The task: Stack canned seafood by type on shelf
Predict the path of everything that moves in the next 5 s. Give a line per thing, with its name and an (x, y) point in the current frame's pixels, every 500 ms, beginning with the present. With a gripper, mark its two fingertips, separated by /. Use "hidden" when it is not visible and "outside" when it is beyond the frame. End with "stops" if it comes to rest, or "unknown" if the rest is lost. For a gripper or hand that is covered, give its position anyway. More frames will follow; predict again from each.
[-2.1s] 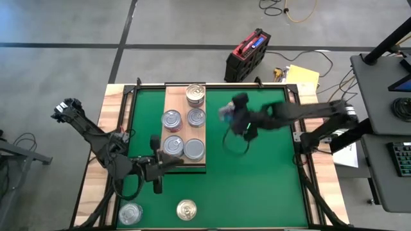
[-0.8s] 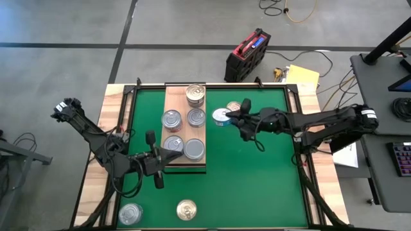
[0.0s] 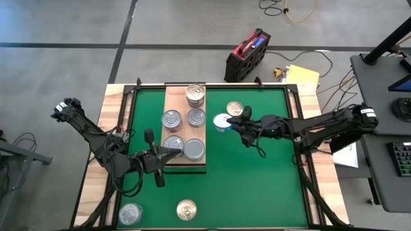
blue-label tuna can: (223, 123) (219, 121) (215, 135) (207, 142) (198, 141) (195, 143) (195, 144) (192, 139) (174, 121) (164, 115) (156, 108)
robot's left gripper: (181, 150)/(181, 150) (180, 138)/(180, 138) (188, 144)/(189, 148) (190, 145)/(191, 153) (190, 144)/(191, 151) (190, 143)/(191, 151) (190, 145)/(190, 150) (187, 140)/(188, 145) (170, 124)/(172, 128) (161, 117)/(162, 121) (153, 109)/(155, 114)
robot's right gripper: (227, 125)/(227, 121) (223, 122)/(223, 119) (222, 136)/(222, 132) (211, 141)/(210, 136) (202, 141)/(201, 137) (200, 144)/(199, 140) (201, 145)/(199, 141) (202, 145)/(198, 134) (209, 132)/(207, 119) (218, 131)/(216, 118) (218, 131)/(216, 119)

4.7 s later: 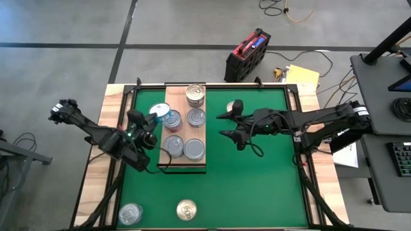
blue-label tuna can: (161, 113) (153, 104) (151, 100) (152, 98) (154, 97) (156, 96) (157, 94) (160, 94) (162, 94) stops
robot's left gripper: (157, 114)/(158, 119) (151, 105)/(152, 110) (147, 101)/(148, 106) (147, 96)/(149, 101) (153, 101)/(154, 106) (153, 94)/(153, 99) (156, 93)/(156, 99) (157, 92)/(157, 97) (161, 92)/(160, 98) (163, 93)/(161, 99) (163, 90)/(162, 96)

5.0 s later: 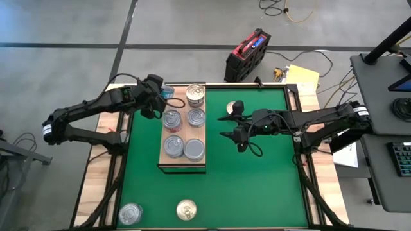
blue-label tuna can: (165, 92) (168, 94) (170, 95) (172, 95) stops
robot's left gripper: (163, 90)/(162, 96) (168, 93)/(166, 98) (169, 93)/(167, 98) (170, 94)/(168, 99) stops

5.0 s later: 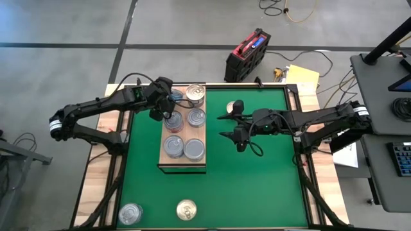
robot's left gripper: (172, 93)/(170, 100) (172, 93)/(170, 101) (172, 93)/(170, 101) (172, 92)/(170, 101) (173, 92)/(170, 102) (173, 91)/(170, 101) (173, 91)/(170, 101) (172, 92)/(169, 102) (171, 93)/(168, 103) (166, 88)/(164, 98) (159, 86)/(163, 97)

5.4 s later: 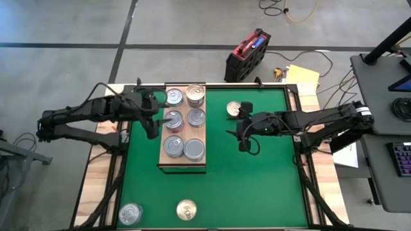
teal-label tuna can: (173, 146) (173, 146) (173, 153) (171, 188) (169, 209) stops
robot's left gripper: (170, 107)/(172, 118) (176, 130)/(178, 141) (174, 162)/(175, 174) (170, 159)/(172, 172) (168, 172)/(169, 185) (159, 200)/(160, 213) (164, 200)/(164, 213) (165, 196)/(162, 208) (168, 197)/(162, 207) (170, 198)/(163, 207) (172, 200)/(165, 207)
robot's right gripper: (226, 130)/(226, 121) (230, 142)/(230, 135) (234, 156)/(233, 151) (234, 158)/(233, 152) (236, 158)/(235, 153) (236, 169)/(236, 168) (239, 175)/(239, 175) stops

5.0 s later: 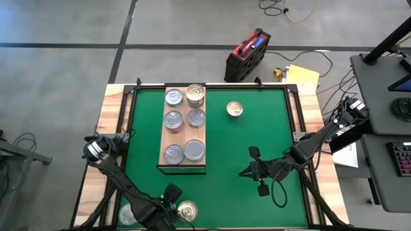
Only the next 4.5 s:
teal-label tuna can: (170, 209) (170, 208) (173, 196) (178, 183) (169, 163) (168, 154) (169, 154) (170, 155) stops
robot's left gripper: (172, 199)/(165, 207) (168, 201)/(164, 206) (172, 192)/(170, 198) (176, 184)/(175, 189) (166, 164)/(165, 168) (166, 155)/(166, 159) (167, 153)/(167, 159) (168, 154)/(168, 160) stops

